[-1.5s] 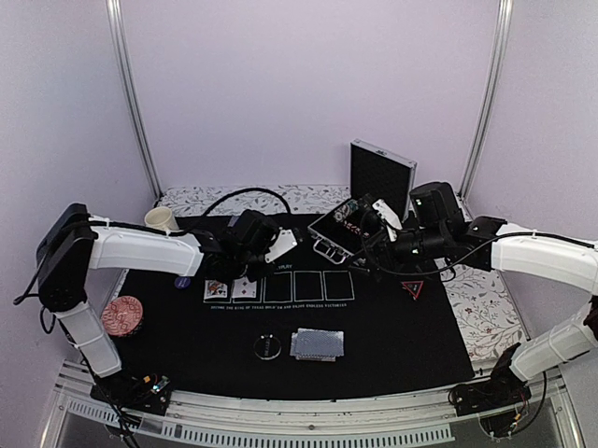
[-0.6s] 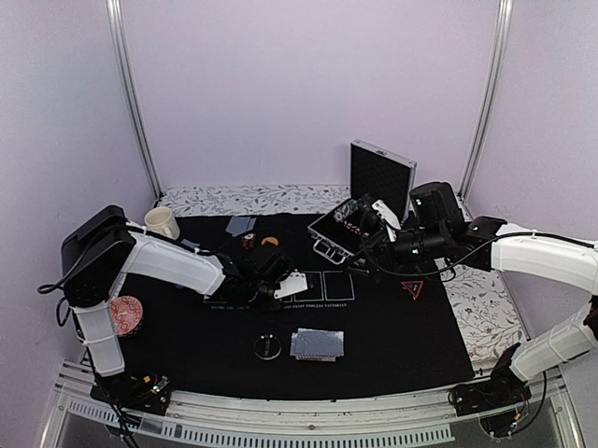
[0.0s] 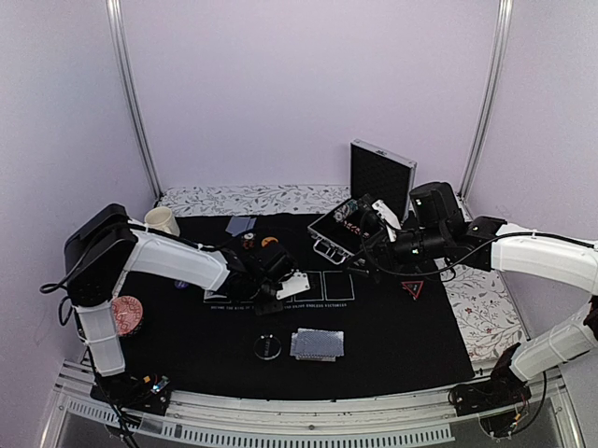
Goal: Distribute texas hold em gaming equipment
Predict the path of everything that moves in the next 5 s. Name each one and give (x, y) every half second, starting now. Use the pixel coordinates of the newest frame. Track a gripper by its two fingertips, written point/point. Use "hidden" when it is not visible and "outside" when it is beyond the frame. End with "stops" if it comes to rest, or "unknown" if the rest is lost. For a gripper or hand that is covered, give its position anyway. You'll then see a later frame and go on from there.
red triangular all-in marker: (413, 288) (413, 288) (413, 288) (413, 288) (413, 288) (413, 288) (414, 288) (409, 286) (312, 278) hidden hidden
left gripper: (256, 304)/(271, 308) (249, 286)/(263, 289) (243, 268)/(254, 270) (238, 264)/(249, 266) (236, 269)/(246, 272) (234, 271)/(244, 273) (234, 271)/(244, 273) (231, 266)/(242, 268) (218, 228)/(219, 242) (213, 216)/(211, 236) (212, 215)/(208, 236)
right gripper: (351, 260)/(353, 269) (370, 268)/(386, 274) (389, 276)/(418, 279) (397, 281)/(429, 283) (398, 283)/(428, 286) (400, 284)/(425, 287) (404, 285)/(420, 287) (401, 282)/(414, 285) (309, 280)/(314, 288) (260, 309)/(264, 318) (230, 346)/(234, 357)

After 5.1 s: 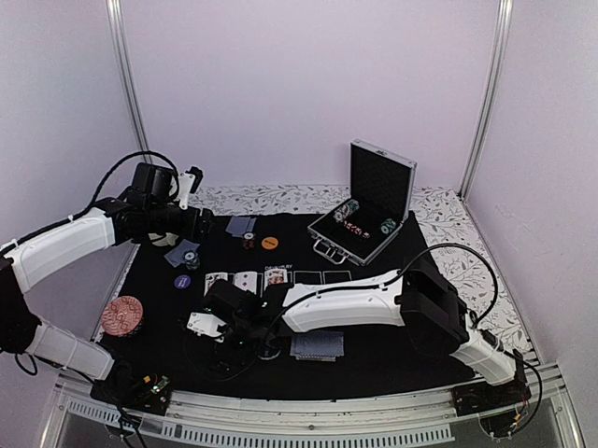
right gripper: (222, 355)/(227, 366) (264, 340)/(269, 352) (305, 326)/(311, 339) (334, 316)/(340, 330) (334, 320)/(342, 333) (335, 323)/(343, 335) (335, 326)/(344, 338) (336, 329)/(345, 341) (336, 333)/(346, 343) (348, 331)/(351, 338) (346, 334)/(346, 340)

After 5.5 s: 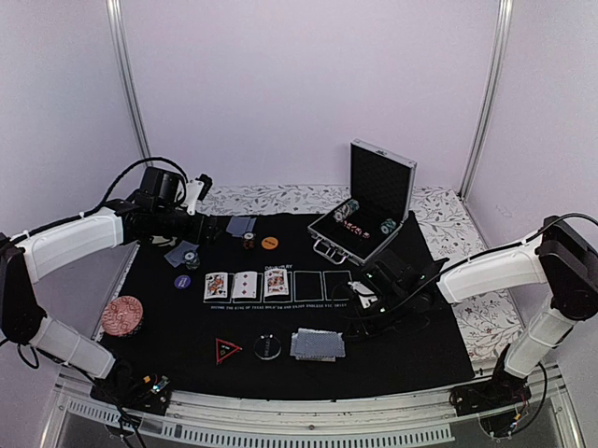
blue-backed playing card: (320, 344) (320, 344) (321, 342) (326, 341) (329, 329) (321, 316) (312, 312) (311, 312) (311, 310) (314, 308) (318, 298)
blue-backed playing card: (320, 344) (320, 344) (321, 342) (326, 341) (329, 330) (321, 317) (312, 312) (311, 312) (311, 310) (314, 308) (318, 299)
left gripper: (220, 221)/(214, 238) (221, 221)/(215, 238) (222, 221)/(216, 238) (223, 223)/(219, 238) (232, 228)/(229, 241) (259, 255)/(257, 263) (295, 307)/(297, 313) (305, 310)/(303, 315) (306, 307)/(304, 313) (303, 309)/(301, 316) (291, 300)/(286, 314)
right gripper: (344, 334)/(345, 340) (341, 334)/(341, 341) (344, 335)/(344, 340) (349, 331)/(350, 335) (344, 319)/(345, 323) (339, 306)/(340, 310) (331, 300)/(332, 304) (329, 299)/(330, 302) (325, 298)/(325, 302) (328, 299)/(329, 302) (334, 290)/(335, 294)

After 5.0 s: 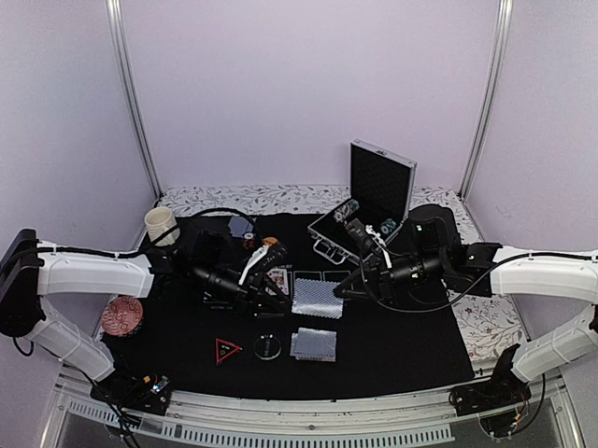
blue-backed playing card: (318, 298) (318, 298) (319, 300) (320, 298) (318, 294) (298, 273) (271, 229) (245, 206) (236, 195) stops
blue-backed playing card: (318, 299) (318, 299) (319, 301) (320, 300) (323, 299) (329, 296) (330, 271) (322, 259) (315, 270) (309, 280) (306, 282)
left gripper: (291, 301)/(285, 315) (294, 293)/(292, 304) (295, 290)/(293, 304) (298, 290)/(297, 302) (301, 289)/(300, 297) (291, 273)/(289, 277) (264, 230)/(263, 235) (240, 209)/(239, 214) (232, 200)/(231, 204) stops
right gripper: (334, 290)/(335, 294) (334, 290)/(335, 294) (334, 292)/(335, 296) (334, 291)/(335, 295) (334, 291)/(335, 294) (339, 290)/(340, 293) (341, 269)/(342, 272) (331, 260)/(333, 264) (323, 273)/(325, 276) (315, 283)/(318, 289) (313, 279)/(320, 293)

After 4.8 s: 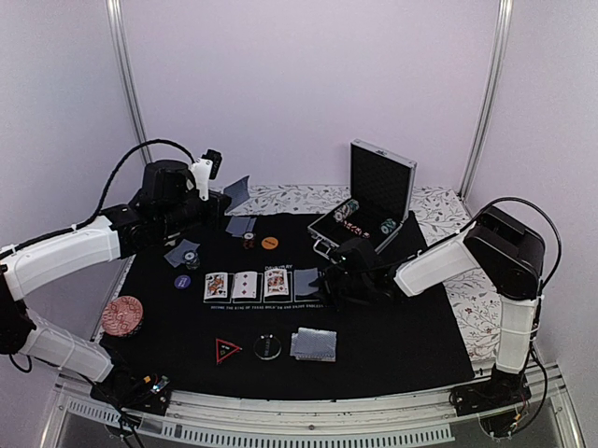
blue-backed playing card: (236, 194) (240, 196) (259, 200) (266, 206) (266, 210) (273, 227) (285, 254) (286, 254) (280, 239) (278, 231) (316, 236)
left gripper: (231, 198)/(230, 203) (235, 199)/(234, 204) (251, 205)/(250, 209) (254, 213)/(253, 216) (255, 219)/(255, 223) (262, 230)/(262, 236) (273, 244)/(273, 255) (278, 251)/(277, 256) (272, 240)/(271, 244) (269, 234)/(268, 238) (255, 215)/(268, 228)
right gripper: (311, 283)/(315, 292) (315, 274)/(327, 294) (319, 201)/(337, 226) (301, 199)/(297, 217) (289, 207)/(284, 216) (289, 222)/(289, 227) (297, 246)/(298, 252) (294, 250)/(296, 257) (294, 229)/(289, 246) (292, 221)/(286, 233) (324, 228)/(323, 233)

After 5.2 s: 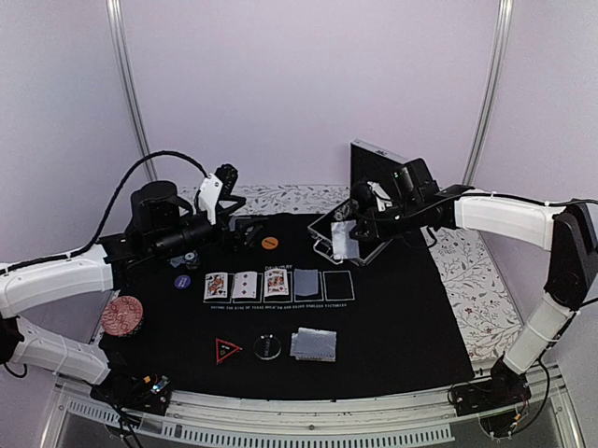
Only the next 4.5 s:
blue-backed playing card: (345, 240) (342, 282) stops
left gripper: (245, 200)/(267, 220) (249, 220)/(255, 239) (249, 221)/(254, 241) (249, 221)/(254, 241) (249, 220)/(252, 240) (243, 210)/(234, 233) (174, 198)/(168, 214) (157, 221)/(153, 237) (160, 228)/(154, 242) (159, 227)/(152, 241)
right gripper: (350, 231)/(351, 236) (347, 273)/(349, 277) (345, 271)/(347, 275) (344, 264)/(349, 270) (357, 250)/(367, 261) (418, 207)/(430, 226) (469, 223)/(472, 245) (471, 241)/(469, 266) (461, 233)/(463, 260) (452, 234)/(454, 261)

